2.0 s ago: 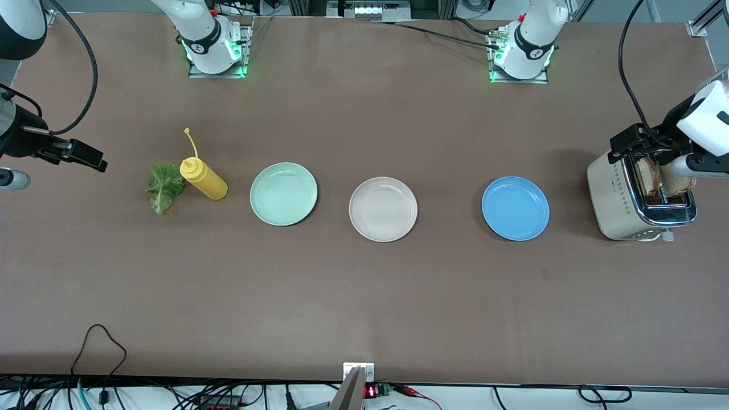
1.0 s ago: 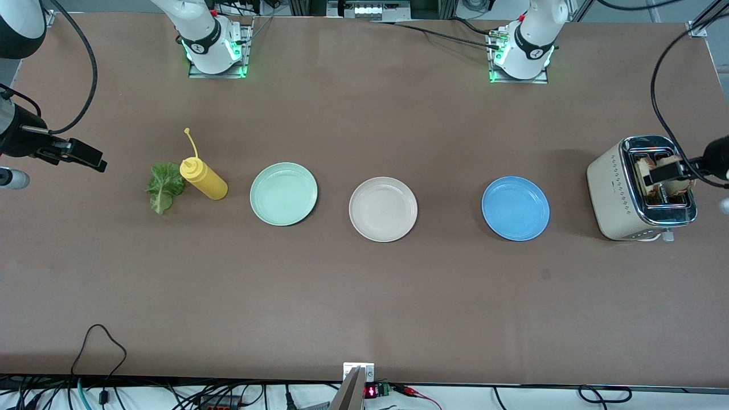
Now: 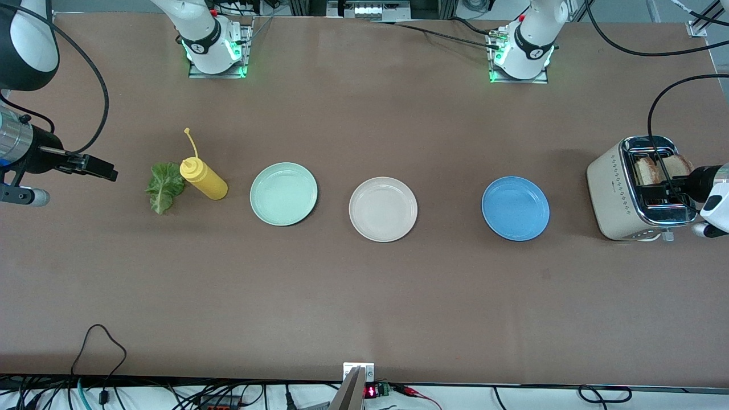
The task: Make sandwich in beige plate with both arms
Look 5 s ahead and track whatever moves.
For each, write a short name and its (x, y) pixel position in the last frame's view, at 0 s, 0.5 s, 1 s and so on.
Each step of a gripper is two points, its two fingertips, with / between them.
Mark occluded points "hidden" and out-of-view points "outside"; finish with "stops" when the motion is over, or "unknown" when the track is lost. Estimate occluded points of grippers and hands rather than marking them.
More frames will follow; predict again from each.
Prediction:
bread slice: (646, 178) (646, 178) (646, 178) (646, 177) (652, 169) (595, 155) (475, 160) (414, 177) (395, 191) (376, 204) (373, 202)
robot's left gripper: (638, 190)/(672, 181) (635, 184)/(667, 175) (634, 182)/(653, 177) (643, 177)/(649, 175) (661, 167)/(665, 166) (617, 142)/(621, 142) (478, 149)/(482, 150) (404, 172)/(407, 173) (384, 189)/(387, 190) (380, 197)/(382, 197) (379, 197)/(381, 197)
robot's right gripper: (74, 169)/(113, 176) (78, 169)/(117, 176) (81, 171)/(119, 177) (82, 170)/(121, 176) (89, 160)/(127, 165) (100, 156)/(137, 157) (108, 152)/(142, 146) (114, 159)/(140, 144) (117, 161)/(144, 145) stops

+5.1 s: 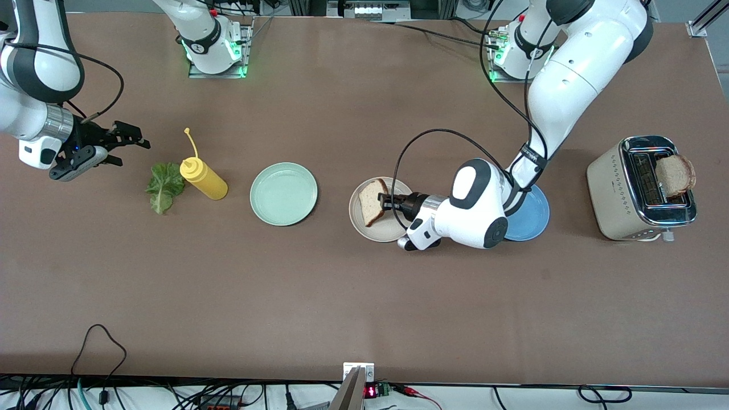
robot's left gripper: (377, 196)/(380, 196) (378, 196)/(380, 196) (379, 199)/(387, 198) (387, 209)/(410, 206) (422, 210)/(447, 208) (477, 220)/(511, 223) (543, 226)/(583, 229) (598, 200)/(646, 199) (617, 169)/(665, 169) (613, 158)/(661, 158) (630, 158)/(677, 157)
robot's right gripper: (122, 162)/(147, 146) (125, 162)/(150, 146) (139, 166)/(160, 148) (140, 174)/(159, 153) (146, 178)/(161, 149) (167, 185)/(175, 154) (177, 190)/(184, 160) (190, 192)/(195, 163) (198, 194)/(204, 165) (206, 191)/(210, 170) (206, 195)/(210, 177)

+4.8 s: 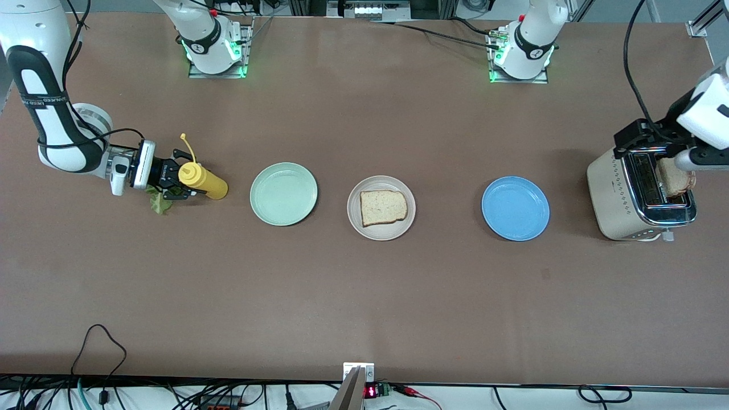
yellow mustard bottle: (203, 180) (208, 186) (230, 184) (262, 171) (287, 168) (310, 173) (332, 177) (331, 182) (318, 187) (257, 184) (215, 182)
robot's left gripper: (617, 155)/(666, 154) (626, 159)/(673, 158) (626, 159)/(672, 158) (661, 142)/(708, 136) (622, 156)/(665, 154) (615, 159)/(661, 159) (623, 155)/(669, 154) (621, 155)/(667, 155) (615, 154)/(662, 155) (620, 154)/(668, 154) (622, 151)/(669, 151)
robot's right gripper: (206, 191)/(210, 172) (208, 201)/(213, 182) (231, 198)/(237, 180) (254, 184)/(262, 166) (281, 170)/(291, 153) (311, 174)/(320, 159) (333, 186)/(341, 171) (338, 186)/(346, 172) (319, 195)/(329, 180) (241, 195)/(251, 177) (207, 195)/(213, 176)

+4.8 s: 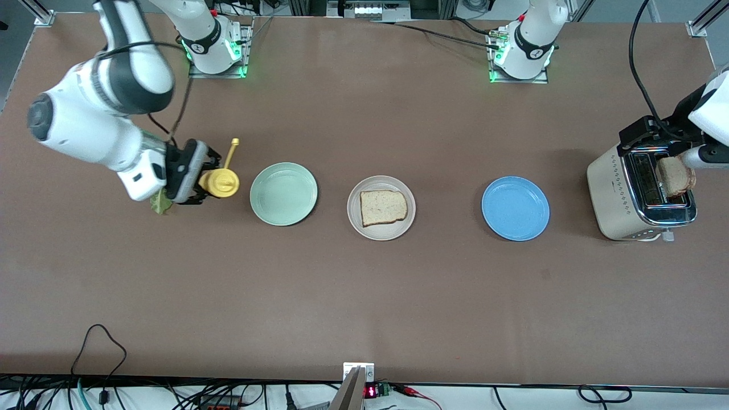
yellow mustard bottle: (219, 182) (210, 182) (203, 182) stops
robot's right gripper: (216, 195)/(224, 176) (203, 193)/(208, 174) (209, 193)/(213, 176) (213, 193)/(217, 177) (208, 200)/(214, 170) (200, 201)/(208, 172) (194, 200)/(202, 171) (183, 196)/(190, 168) (136, 192)/(149, 164) (103, 197)/(121, 172) (101, 198)/(128, 189)

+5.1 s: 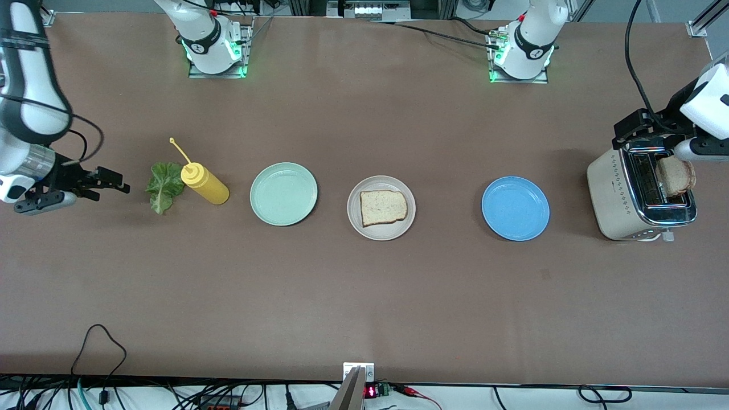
green lettuce leaf: (166, 187) (166, 187) (166, 187) (166, 187) (166, 188) (165, 189) (141, 178) (125, 159) (137, 148) (204, 156) (283, 171)
robot's right gripper: (100, 197)/(128, 190) (115, 191)/(144, 197) (135, 195)/(164, 200) (144, 198)/(165, 200) (151, 199)/(163, 200) (155, 202)/(156, 202) (131, 199)/(133, 199) (108, 174)/(109, 174) (110, 160)/(111, 160) (182, 162)/(183, 162) (260, 183)/(260, 184)

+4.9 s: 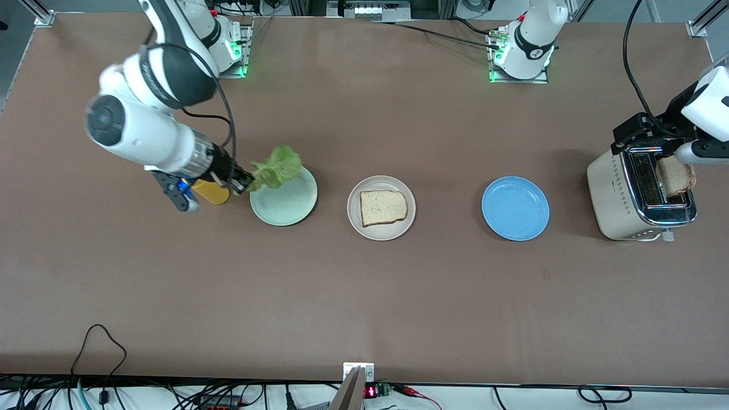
green lettuce leaf: (275, 169) (322, 185) (368, 201) (375, 208) (382, 215) stops
robot's left gripper: (614, 150)/(660, 151) (614, 150)/(660, 152) (614, 150)/(660, 152) (614, 151)/(660, 152) (613, 151)/(660, 152) (614, 151)/(660, 152) (614, 151)/(660, 152) (614, 151)/(660, 152) (612, 151)/(657, 152) (652, 172)/(690, 164) (674, 189)/(706, 179)
robot's right gripper: (250, 179)/(250, 180) (309, 192)/(309, 193) (342, 202)/(343, 203) (360, 209)/(360, 210) (366, 203)/(368, 216) (341, 194)/(349, 223) (257, 178)/(275, 204) (136, 163)/(165, 176) (62, 143)/(103, 147) (42, 137)/(86, 140) (59, 146)/(101, 149)

